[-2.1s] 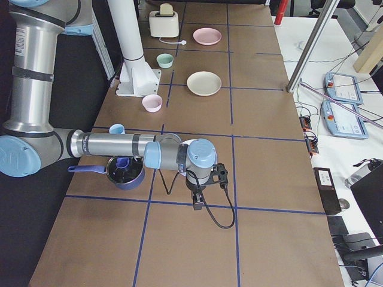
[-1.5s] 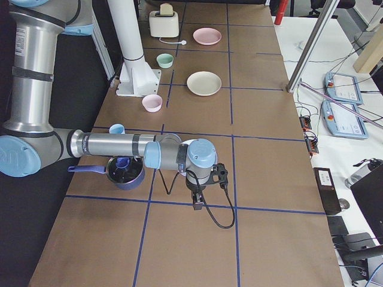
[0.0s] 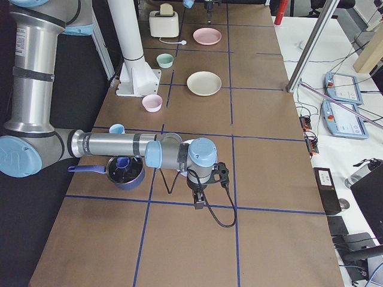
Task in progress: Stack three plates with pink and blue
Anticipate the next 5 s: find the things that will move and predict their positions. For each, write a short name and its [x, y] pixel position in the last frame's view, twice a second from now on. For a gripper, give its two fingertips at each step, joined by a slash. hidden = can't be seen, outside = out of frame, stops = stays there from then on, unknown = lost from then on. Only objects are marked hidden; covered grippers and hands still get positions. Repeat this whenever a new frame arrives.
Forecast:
pink plate: [207, 36] [207, 36] [208, 39] [212, 46] [215, 53] [208, 70] [204, 79] [204, 81] stops
left gripper: [199, 209]/[199, 205] [198, 209]/[198, 205] [198, 209]/[198, 206] [198, 209]/[198, 206] [198, 209]/[198, 206] [198, 210]/[198, 207] [198, 210]/[198, 206] [199, 209]/[199, 205] [199, 208]/[199, 204] [197, 204]/[198, 200] [195, 199]/[196, 195]
right gripper: [209, 24]/[209, 22] [208, 29]/[208, 27] [208, 34]/[208, 32] [211, 40]/[211, 37] [213, 45]/[213, 43] [206, 61]/[206, 58] [205, 60]/[205, 57] [210, 42]/[210, 40] [215, 25]/[215, 22] outside outside

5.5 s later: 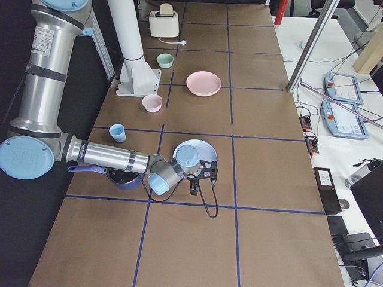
blue plate: [195, 158] [196, 155] [197, 152] [200, 142] [211, 107] [212, 89] [205, 83] stops
left gripper: [193, 195]/[194, 191] [193, 188]/[193, 184] [192, 180]/[193, 177] [194, 165]/[195, 163] [204, 126]/[205, 123] [205, 103]/[205, 101] [199, 94]/[199, 92] [207, 103]/[208, 101] [222, 120]/[223, 117] [214, 154]/[214, 151] [204, 190]/[204, 186]

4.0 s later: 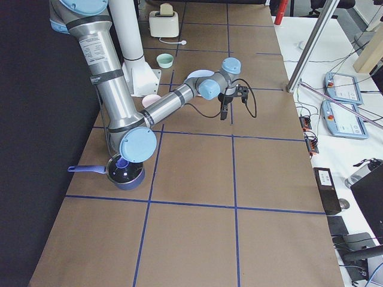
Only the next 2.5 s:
left gripper: [223, 120]/[223, 118] [213, 156]/[214, 153] [204, 191]/[204, 188] [199, 209]/[199, 205] stops

